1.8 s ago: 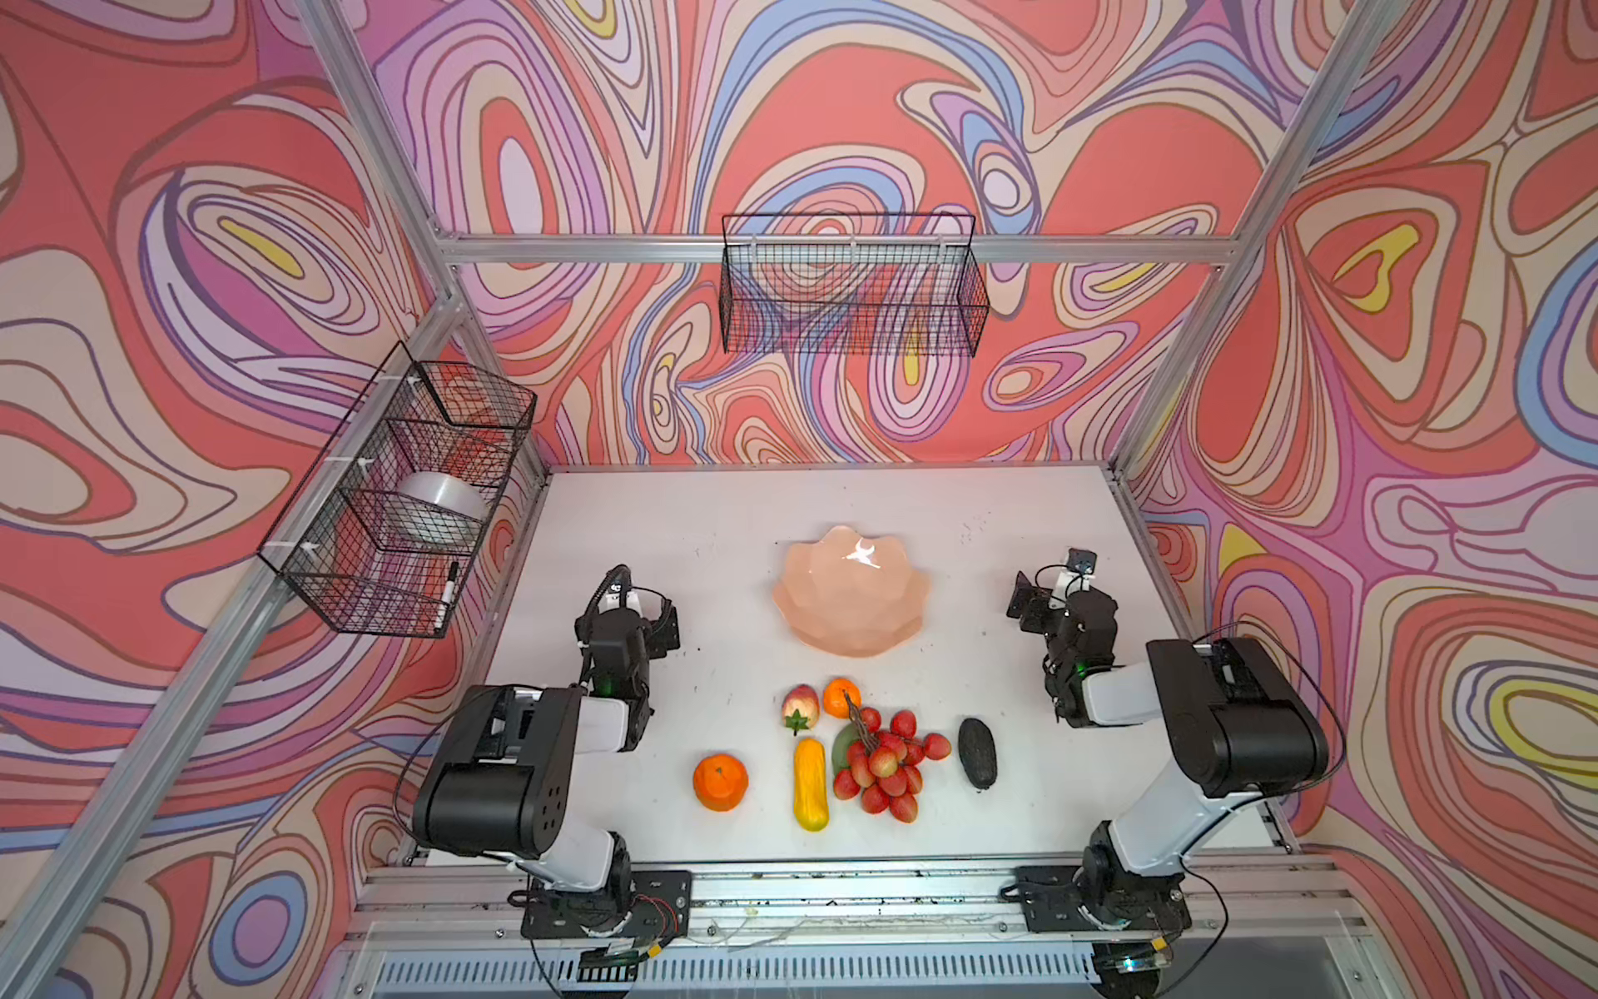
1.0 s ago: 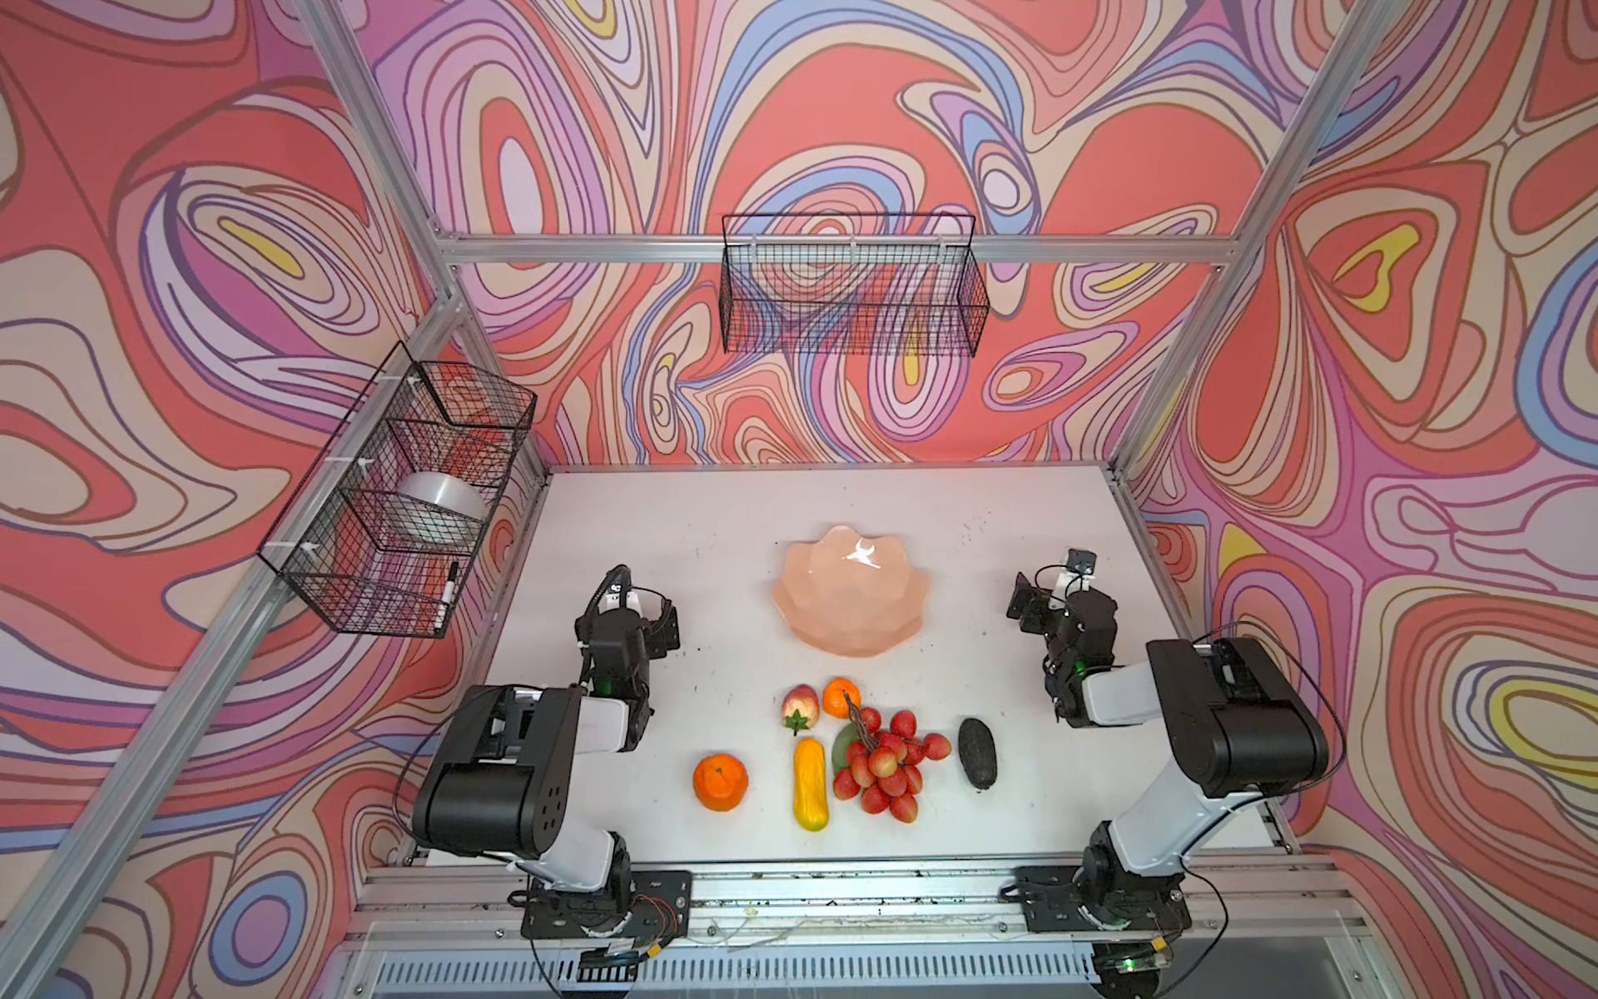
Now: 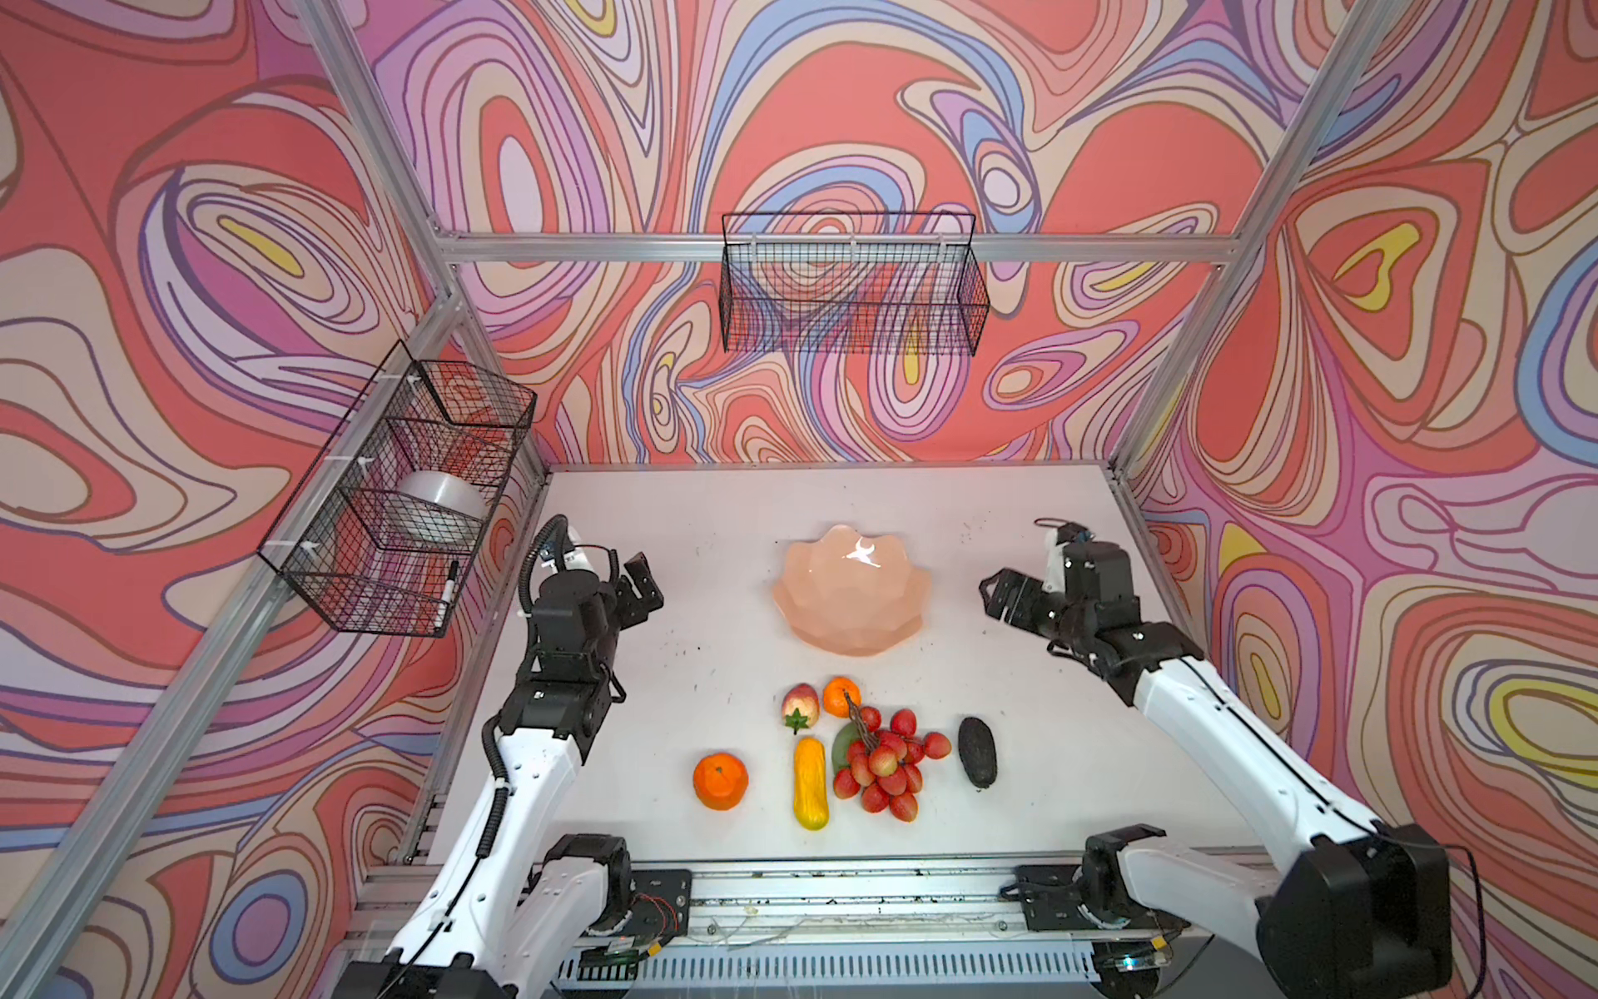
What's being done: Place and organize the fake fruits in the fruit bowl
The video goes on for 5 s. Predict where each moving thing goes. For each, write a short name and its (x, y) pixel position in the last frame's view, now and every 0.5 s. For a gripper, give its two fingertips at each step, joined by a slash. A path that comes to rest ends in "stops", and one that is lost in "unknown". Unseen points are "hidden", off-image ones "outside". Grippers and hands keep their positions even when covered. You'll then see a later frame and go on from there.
dark avocado: (976, 752) (976, 752) (985, 760) (956, 658) (902, 606) (851, 598) stops
long yellow fruit: (809, 782) (809, 782) (809, 782) (809, 782) (809, 782) (809, 782) (809, 782) (809, 782) (809, 782) (809, 782) (795, 679)
robot's left gripper: (579, 582)/(641, 558) (600, 603)/(658, 577) (602, 603)/(660, 577) (600, 603)/(657, 577) (593, 601)/(654, 574) (612, 579)/(675, 566) (672, 643)/(727, 635) (765, 745)/(819, 756) (787, 771)/(834, 781) (803, 778)/(822, 782) (780, 665)/(802, 670)
robot's right gripper: (981, 588)/(1030, 605) (974, 702)/(1022, 726) (969, 741)/(1004, 758) (967, 665)/(993, 676) (848, 554)/(874, 552) (831, 593)/(854, 589) (823, 587)/(858, 583) (893, 537)/(949, 544) (946, 575)/(1005, 588) stops

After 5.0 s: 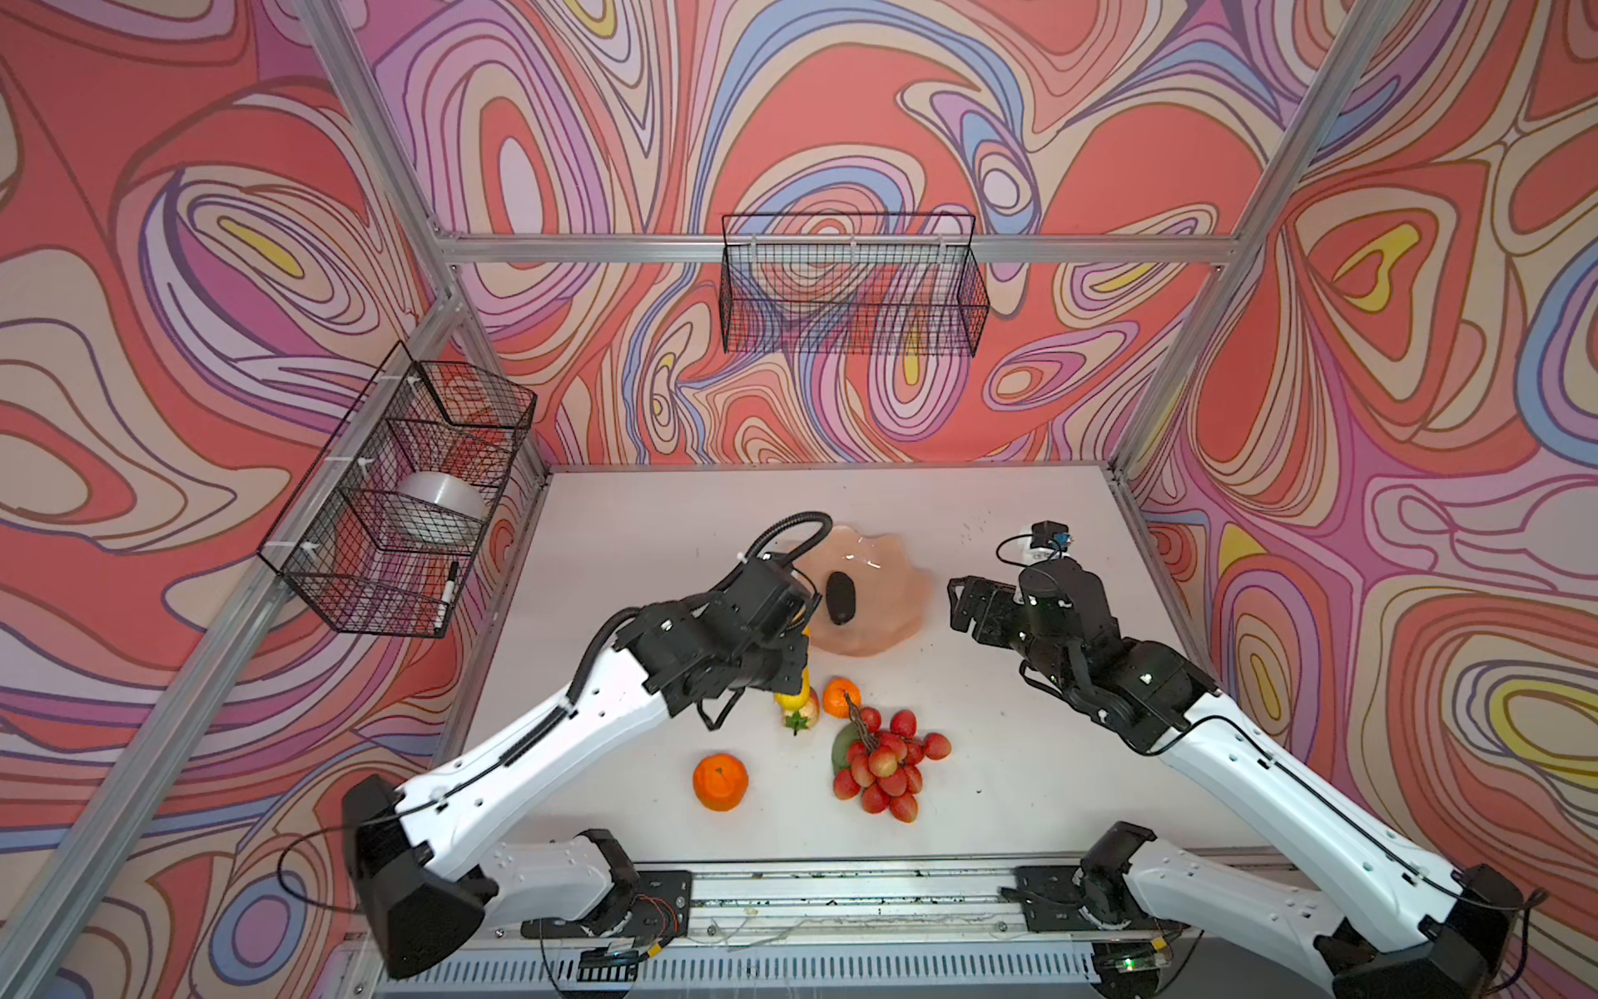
long yellow fruit: (794, 672) (826, 602) stops
small orange: (842, 697) (842, 697) (842, 697) (842, 697) (842, 697) (841, 697) (839, 697) (831, 686) (822, 675) hidden (877, 585)
robot's left gripper: (781, 657)/(803, 661) (819, 596)/(838, 600) (811, 587)/(830, 589) (804, 596)/(841, 598) (753, 525)/(812, 524) (618, 623)/(689, 611) (619, 634)/(691, 623) (623, 633)/(696, 624) (623, 633)/(696, 624) (631, 636)/(702, 626) (686, 658)/(750, 656)
robot's right gripper: (951, 584)/(1012, 596) (997, 600)/(1060, 615) (998, 606)/(1062, 621) (992, 607)/(1055, 621) (919, 624)/(971, 629) (837, 671)/(884, 666) (820, 682)/(863, 677) (827, 688)/(855, 685) (801, 661)/(828, 657) (851, 580)/(879, 579) (861, 576)/(886, 571)

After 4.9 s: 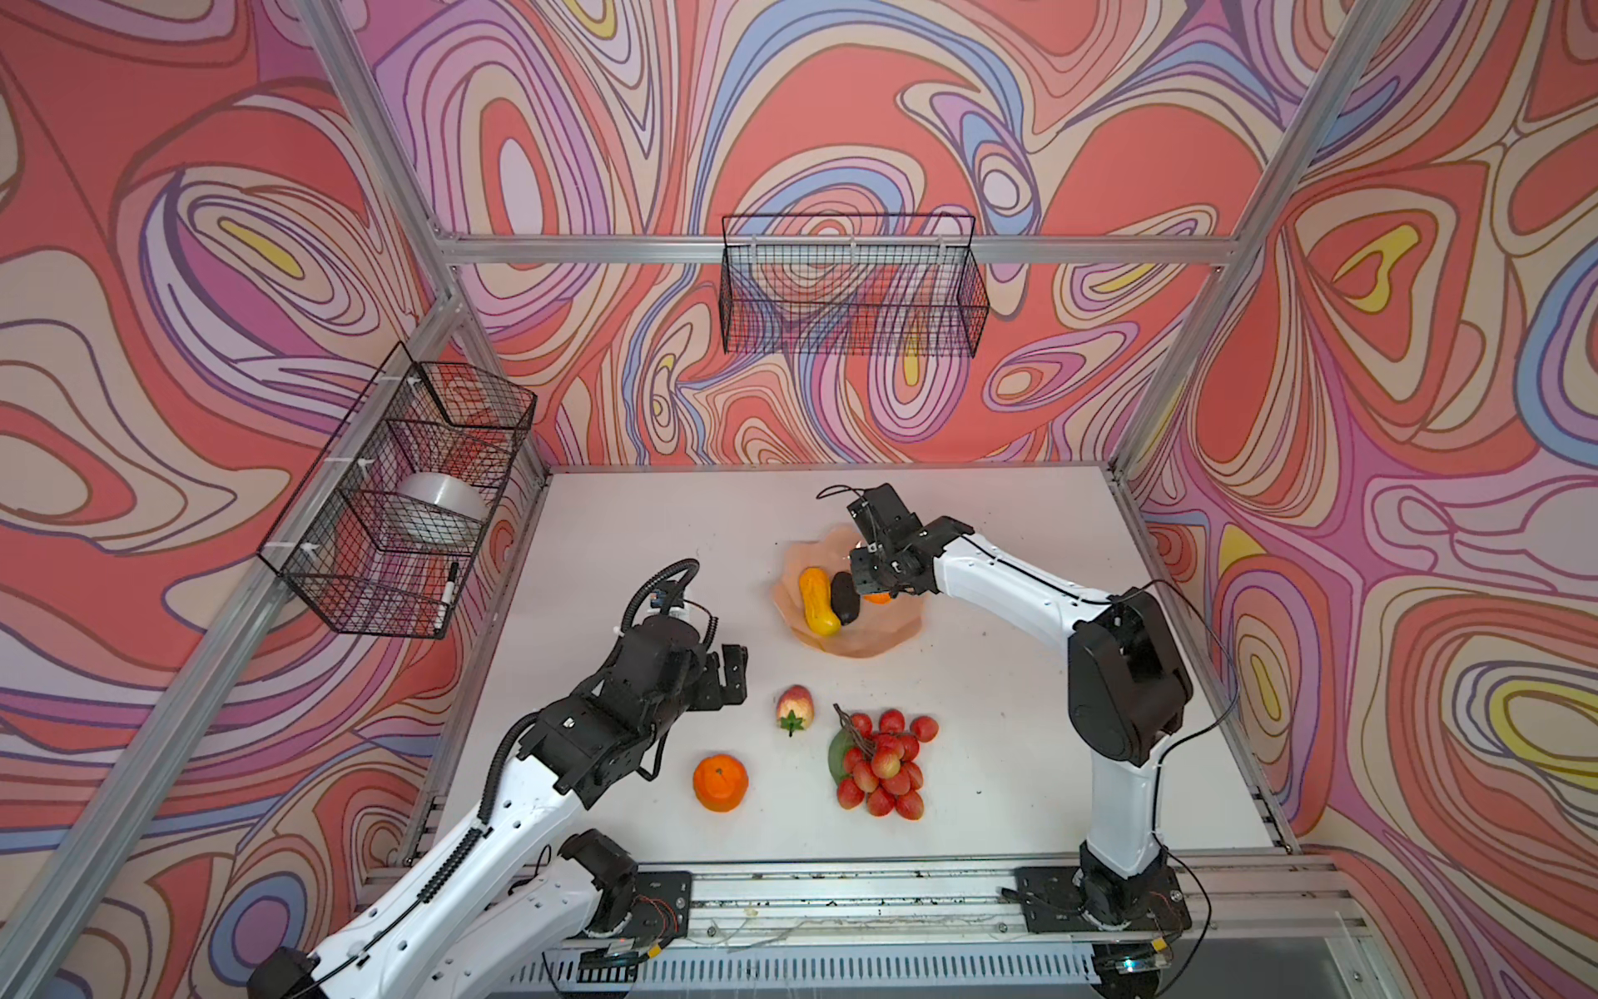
strawberry: (794, 709) (794, 709) hidden hidden hidden hidden hidden hidden (866, 624) stops
robot's left gripper: (677, 655)/(744, 652) (718, 679)/(775, 676) (755, 706)/(810, 709) (761, 718)/(815, 723) (776, 714)/(812, 716) (777, 644)/(808, 647) (851, 618)/(879, 623) (860, 618)/(888, 622) (849, 619)/(891, 625) (738, 542)/(805, 545) (584, 675)/(653, 650)
robot's right gripper: (860, 573)/(886, 569) (863, 576)/(887, 571) (856, 577)/(892, 569) (892, 530)/(942, 530) (933, 564)/(988, 570) (930, 561)/(984, 568) (967, 570)/(1021, 580) (972, 581)/(1026, 592) (973, 584)/(1027, 595) (931, 596)/(983, 600) (745, 746)/(794, 714)

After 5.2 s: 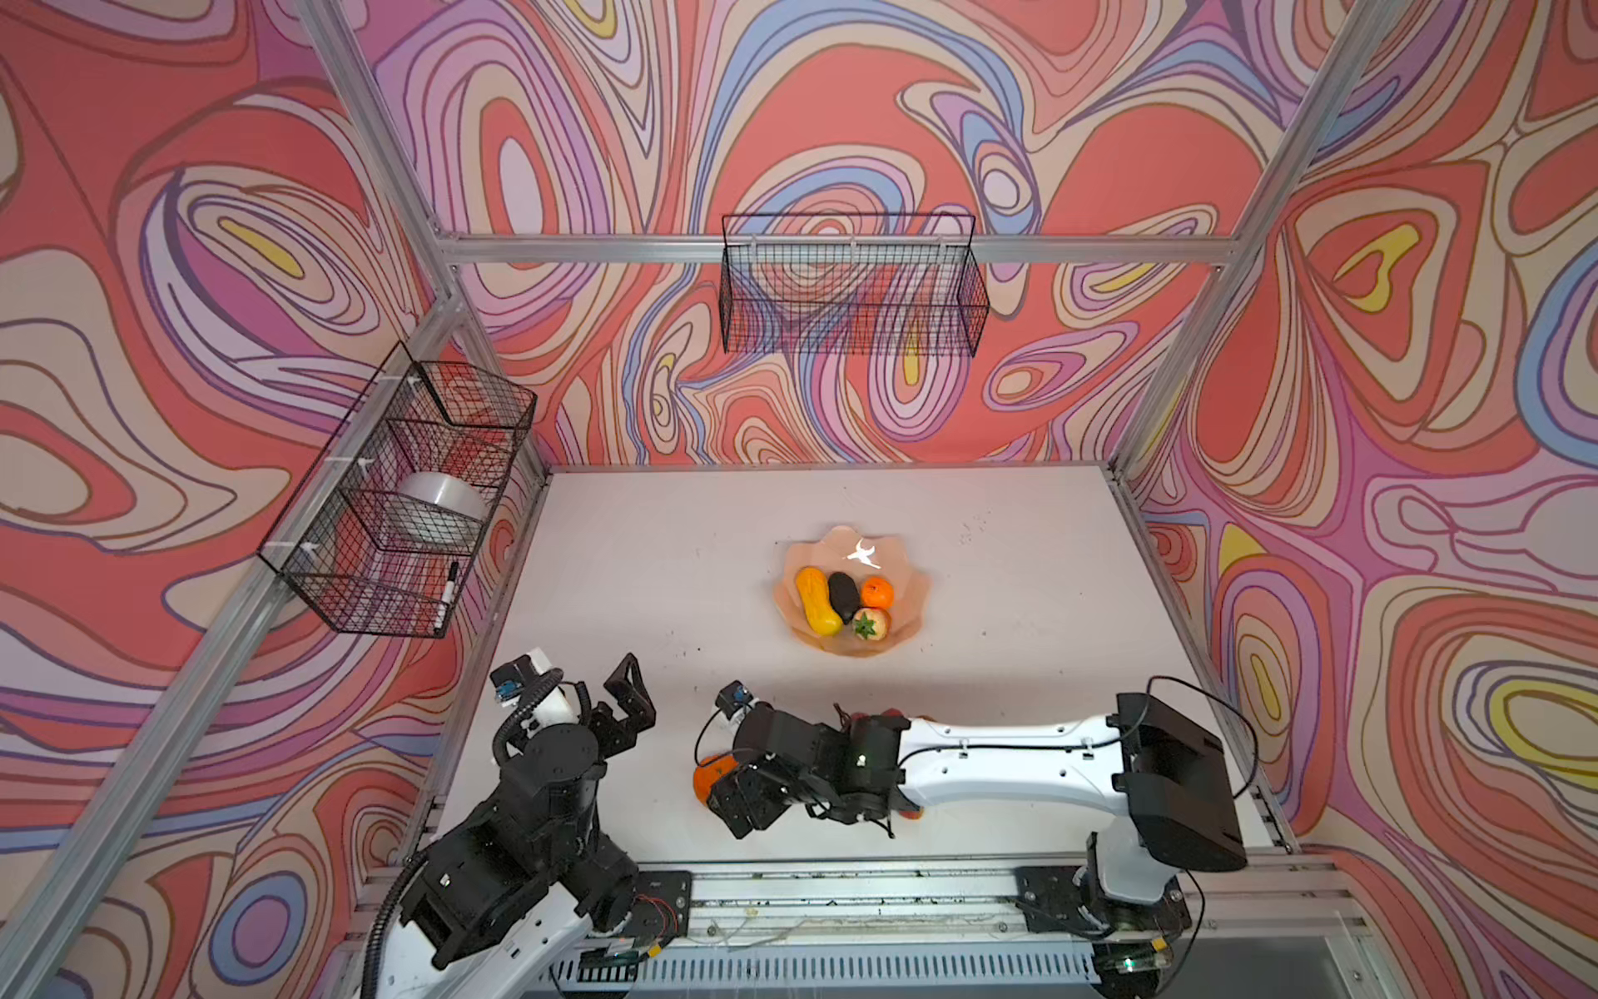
large orange: (719, 782) hidden hidden (777, 708) (869, 567) hidden hidden (859, 554) stops
robot's left gripper: (565, 687)/(632, 658) (551, 700)/(620, 668) (548, 703)/(617, 670) (579, 692)/(647, 666) (714, 667)/(772, 677) (742, 673)/(794, 689) (773, 692)/(813, 706) (807, 713)/(846, 730) (828, 724)/(863, 737) (852, 718)/(868, 723) (850, 710)/(852, 711)
robot's right gripper: (709, 802)/(757, 762) (697, 795)/(750, 757) (706, 792)/(740, 770) (756, 699)/(789, 686) (861, 557)/(892, 554) (852, 549)/(880, 546) (842, 555)/(877, 551) (866, 524)/(916, 526) (941, 569)/(994, 584) (970, 574)/(1024, 592) (969, 581)/(1026, 600)

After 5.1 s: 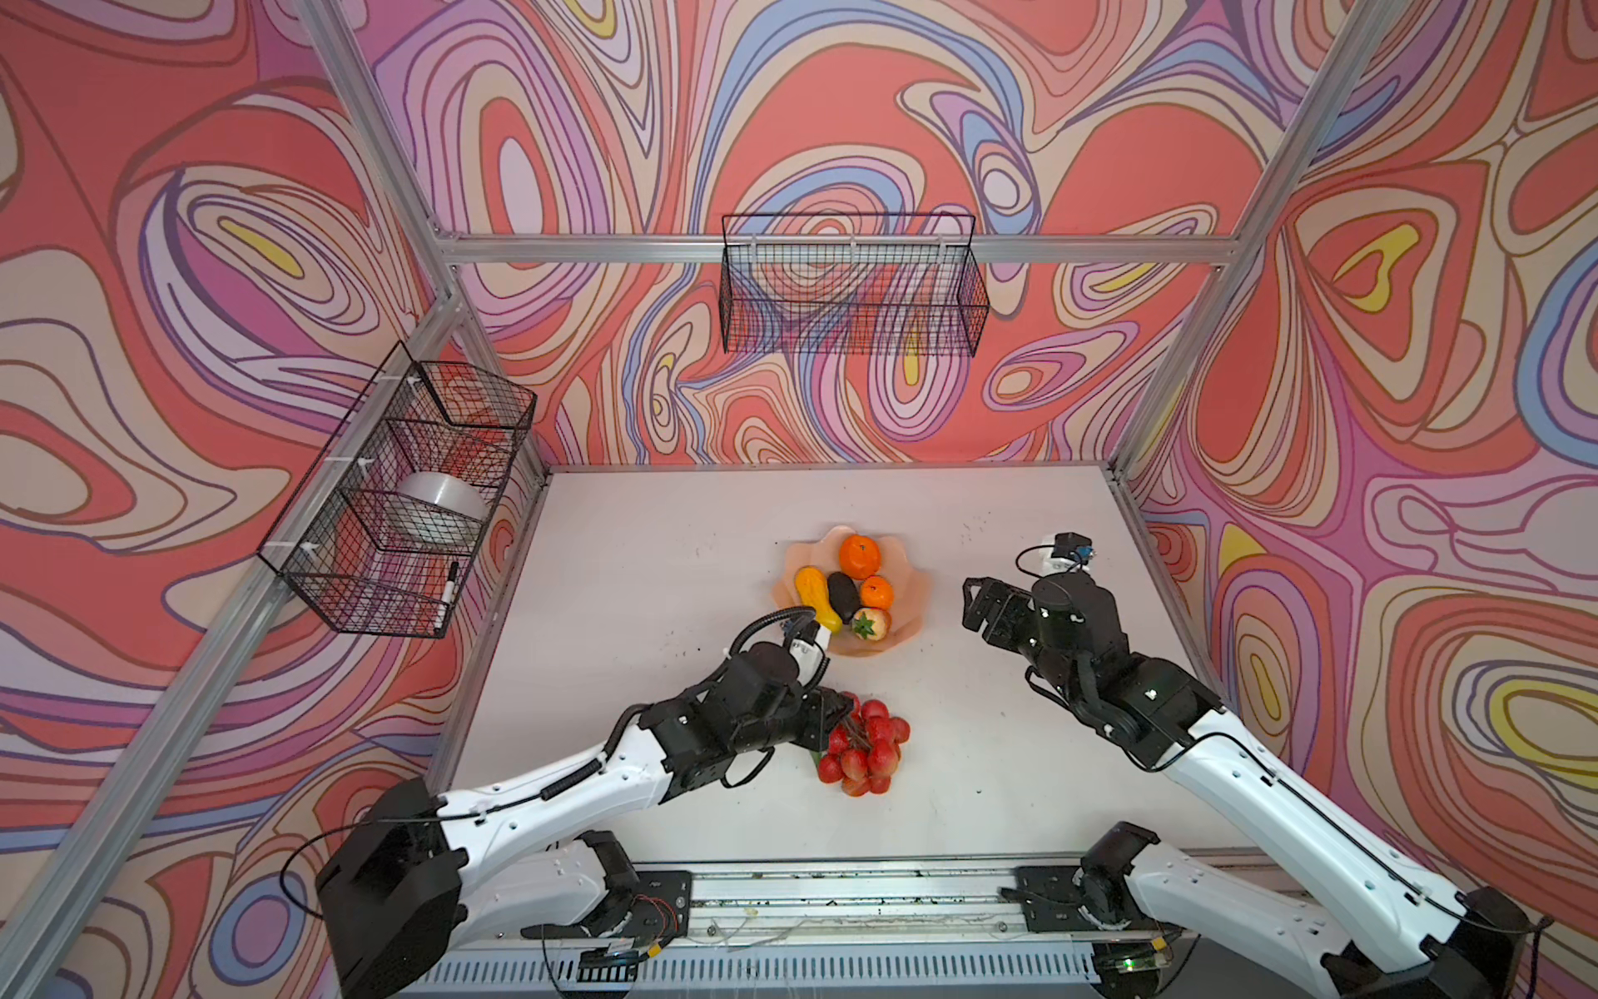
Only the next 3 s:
bunch of red grapes: (859, 744) (873, 669) (876, 602) (864, 604) (851, 609) stops
robot's left gripper: (847, 704)/(850, 704) (853, 592)/(855, 592) (856, 564)/(857, 563) (840, 562)/(847, 561) (810, 573)/(854, 566) (680, 547)/(747, 546) (591, 593)/(655, 582)
robot's right gripper: (967, 582)/(1024, 601) (980, 586)/(1037, 605) (1008, 595)/(1067, 617) (1001, 598)/(1061, 619) (1005, 596)/(1066, 617) (1002, 563)/(1069, 575) (1035, 601)/(1093, 616)

